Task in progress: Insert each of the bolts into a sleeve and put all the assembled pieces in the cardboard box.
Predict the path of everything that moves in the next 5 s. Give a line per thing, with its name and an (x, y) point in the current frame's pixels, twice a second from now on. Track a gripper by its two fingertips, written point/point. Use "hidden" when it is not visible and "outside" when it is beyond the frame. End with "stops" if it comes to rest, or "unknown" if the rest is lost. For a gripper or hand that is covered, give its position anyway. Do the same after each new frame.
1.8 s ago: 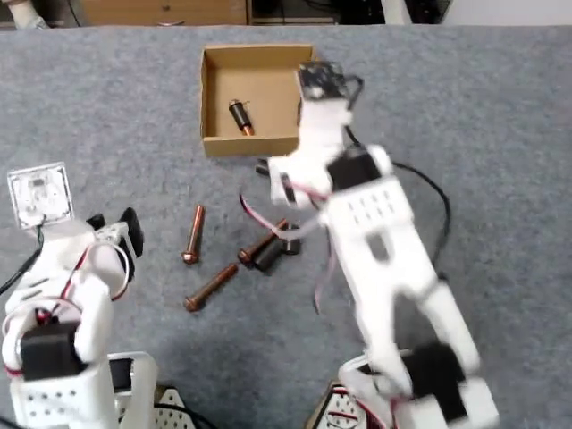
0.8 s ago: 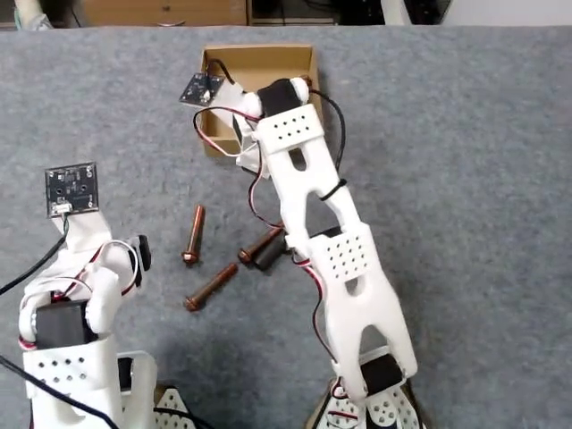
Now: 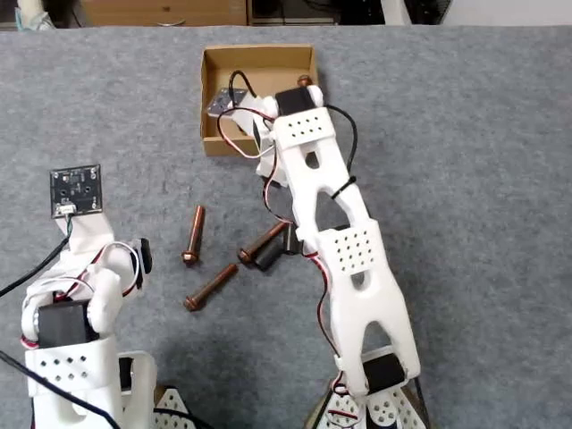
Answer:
copper bolt: (194, 234) (194, 234) (194, 234) (194, 234) (194, 234) (194, 234) (194, 234) (194, 234) (196, 233) (186, 230) (172, 225)
left gripper: (117, 247)/(145, 241) (119, 247)/(146, 241) (120, 247)/(147, 241) (110, 241)/(137, 236) (120, 230)/(145, 227) (183, 225)/(205, 225) (187, 226)/(209, 226) (188, 229)/(211, 231) (191, 232)/(207, 234) (178, 227)/(187, 233) (160, 220)/(162, 233)
right gripper: (268, 181)/(284, 163) (267, 181)/(281, 163) (263, 184)/(276, 169) (263, 178)/(276, 164) (286, 170)/(299, 157) (354, 207)/(367, 193) (352, 214)/(364, 201) (350, 207)/(362, 194) (349, 206)/(362, 192) (349, 209)/(362, 196) (349, 214)/(361, 200)

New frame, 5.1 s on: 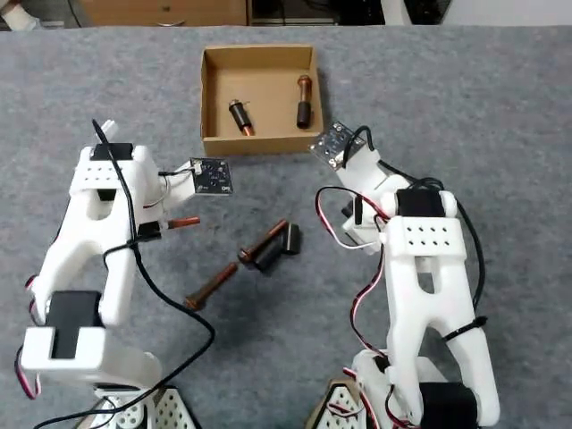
copper bolt: (169, 224) (173, 237) (173, 237) (173, 237) (173, 237) (172, 235) (171, 235) (165, 247) stops
left gripper: (156, 219)/(157, 232) (152, 222)/(158, 251) (128, 218)/(146, 222) (144, 231)/(169, 220) (150, 241)/(179, 217) (153, 245)/(180, 218) (152, 240)/(170, 223) (152, 235)/(167, 228) (144, 240)/(164, 227) (136, 246)/(162, 226) (137, 249)/(159, 233)
right gripper: (349, 214)/(361, 201) (347, 224)/(360, 210) (349, 211)/(361, 198) (346, 221)/(359, 208) (343, 232)/(356, 219) (341, 239)/(355, 226) stops

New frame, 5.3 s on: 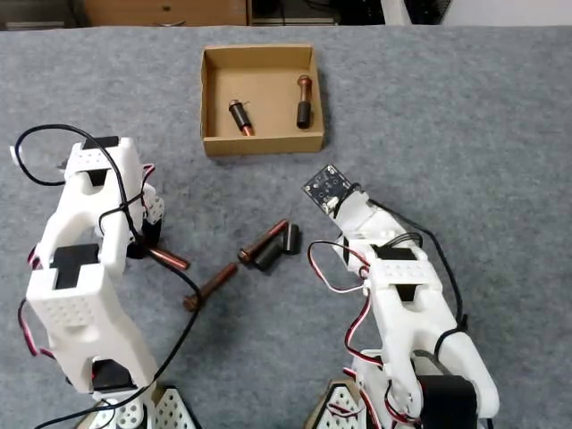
copper bolt: (162, 253) (159, 251) (167, 242) (171, 241) (175, 240) (173, 223) (156, 161) (123, 136) (153, 122) (235, 125) (261, 156)
black sleeve: hidden hidden hidden hidden hidden hidden (326, 212) (272, 160) (268, 164) (271, 174) (272, 182)
left gripper: (138, 255)/(151, 243) (140, 249)/(154, 240) (159, 233)/(172, 231) (164, 230)/(179, 231) (167, 231)/(181, 230) (166, 213)/(179, 211) (147, 143)/(161, 141) (111, 131)/(129, 125) (134, 118)/(154, 113) (218, 119)/(241, 117) (252, 147)/(270, 151)
right gripper: (341, 240)/(355, 227) (341, 240)/(355, 227) (341, 240)/(355, 227) (341, 240)/(355, 227) (341, 240)/(355, 227) (341, 234)/(355, 222) (320, 218)/(337, 208) (260, 170)/(281, 161) (257, 172)/(278, 162) (260, 181)/(281, 174) (262, 188)/(282, 181)

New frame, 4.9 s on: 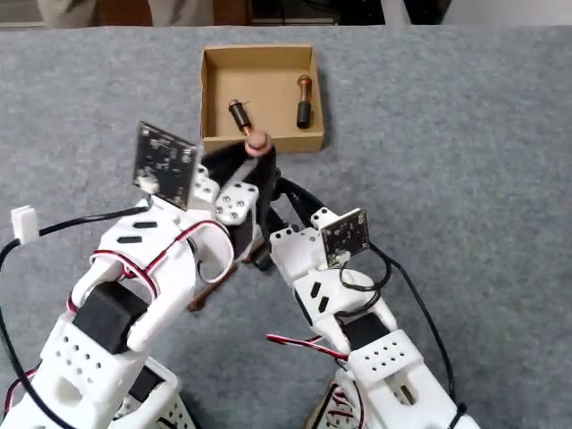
copper bolt: (260, 156) (266, 158) (270, 156) (270, 149) (271, 142) (265, 152) (261, 145) (263, 114) (264, 84) (255, 60) hidden
black sleeve: (272, 182) hidden hidden hidden hidden hidden (270, 166) (268, 126) (265, 87) (255, 60) hidden
left gripper: (251, 147)/(269, 150) (256, 147)/(275, 154) (259, 145)/(278, 153) (259, 139)/(278, 146) (259, 133)/(278, 139) (251, 143)/(270, 146) (224, 154)/(246, 155) (171, 170)/(196, 167) (118, 185)/(147, 179) (90, 207)/(111, 202) (92, 224)/(108, 220)
right gripper: (262, 189)/(282, 181) (262, 188)/(282, 180) (262, 188)/(282, 180) (262, 187)/(282, 180) (262, 187)/(282, 180) (262, 187)/(281, 180) (261, 172)/(280, 165) (258, 134)/(279, 127) (255, 96)/(278, 89) (247, 71)/(268, 63) (256, 77)/(277, 70)

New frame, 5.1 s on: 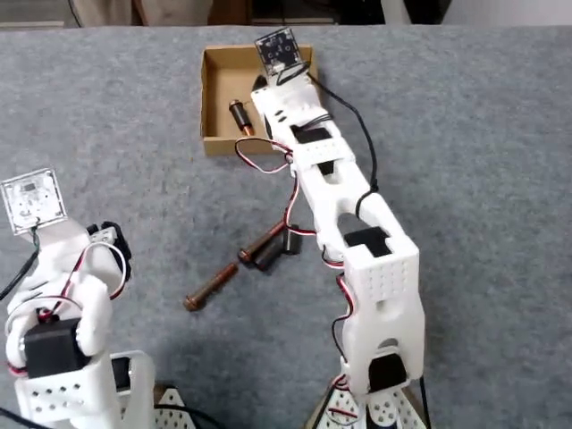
copper bolt: (211, 287) (211, 287) (211, 287) (211, 287) (211, 287) (211, 287) (211, 287) (206, 278) (194, 256) (182, 235) (175, 223)
left gripper: (93, 227)/(109, 223) (105, 236)/(125, 231) (181, 265)/(200, 266) (191, 287)/(210, 291) (185, 279)/(202, 283) (196, 277)/(215, 290) (201, 280)/(216, 293) (197, 273)/(208, 286) (181, 251)/(189, 264) (164, 228)/(170, 242) (154, 213)/(170, 227)
right gripper: (259, 80)/(280, 72) (282, 105)/(309, 97) (333, 156)/(357, 143) (369, 189)/(393, 179) (361, 202)/(387, 195) (356, 192)/(385, 187) (356, 187)/(385, 184) (356, 186)/(386, 183) (356, 188)/(386, 184) (356, 189)/(385, 186) (356, 184)/(385, 181)

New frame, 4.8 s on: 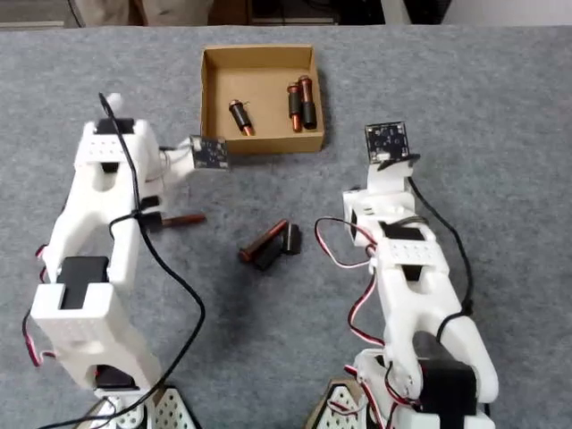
copper bolt: (174, 222) (175, 225) (175, 225) (175, 226) (176, 227) (179, 227) (193, 211) (196, 216) (194, 227) stops
left gripper: (155, 214)/(158, 229) (154, 211)/(186, 225) (151, 219)/(185, 218) (147, 231)/(174, 215) (143, 240)/(164, 224) (148, 238)/(164, 223) (167, 207)/(181, 198) (182, 198)/(197, 198) (183, 211)/(200, 215) (180, 222)/(199, 226) (185, 222)/(200, 224)
right gripper: (356, 190)/(385, 187) (357, 175)/(386, 171) (357, 172)/(385, 168) (356, 171)/(384, 168) (355, 170)/(384, 166) (355, 170)/(383, 165) (354, 172)/(383, 167) (352, 181)/(380, 177) (354, 181)/(383, 176) (360, 172)/(389, 166) (361, 171)/(390, 166)

